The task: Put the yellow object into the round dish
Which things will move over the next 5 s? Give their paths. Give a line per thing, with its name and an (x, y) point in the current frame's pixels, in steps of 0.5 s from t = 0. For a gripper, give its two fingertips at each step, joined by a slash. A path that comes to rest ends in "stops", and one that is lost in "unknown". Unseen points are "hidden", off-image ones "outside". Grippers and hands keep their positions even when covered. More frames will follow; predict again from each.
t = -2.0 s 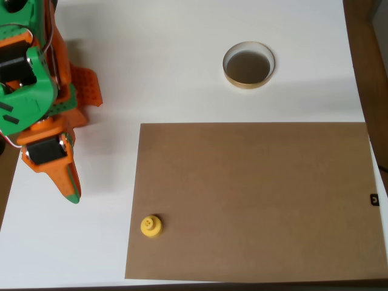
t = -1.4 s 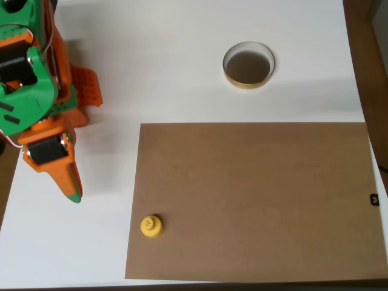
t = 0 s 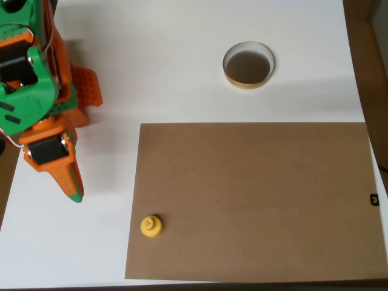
gripper: (81, 200)/(81, 200) (81, 200)/(81, 200) (80, 201)/(80, 201) (80, 201)/(80, 201) (73, 204)/(69, 215) (69, 203)/(68, 218) (88, 196)/(98, 217) (105, 196)/(123, 223) (126, 201)/(151, 233) (138, 207)/(162, 236) (143, 214)/(163, 239)

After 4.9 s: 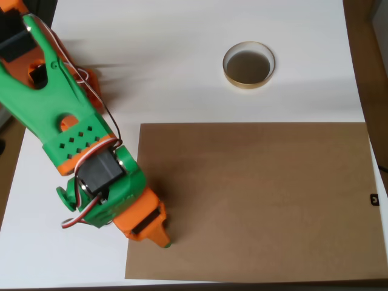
small yellow cylindrical peg: hidden hidden hidden (157, 207) (176, 174) (200, 114) (204, 76) (216, 60) (228, 56) (239, 55) (249, 55)
gripper: (142, 214)/(164, 240) (146, 218)/(162, 239) (146, 220)/(154, 230) (147, 213)/(156, 222) (170, 175)/(181, 181) (196, 116)/(209, 116) (196, 80)/(208, 77) (207, 65)/(218, 62) (228, 67)/(239, 63) (239, 64)/(249, 60) (240, 63)/(253, 58)

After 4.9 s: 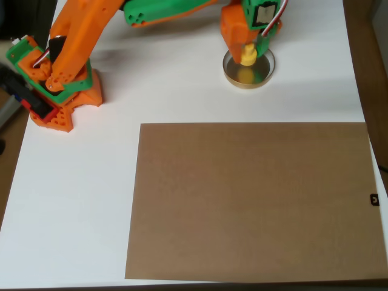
gripper: (240, 62)/(252, 58) (237, 66)/(257, 60) (223, 65)/(251, 52) (177, 136)/(208, 132) (138, 178)/(157, 186) (111, 202)/(121, 217) (96, 204)/(99, 218) (93, 204)/(94, 218) (88, 203)/(87, 217) (86, 203)/(84, 219) (85, 202)/(85, 202)

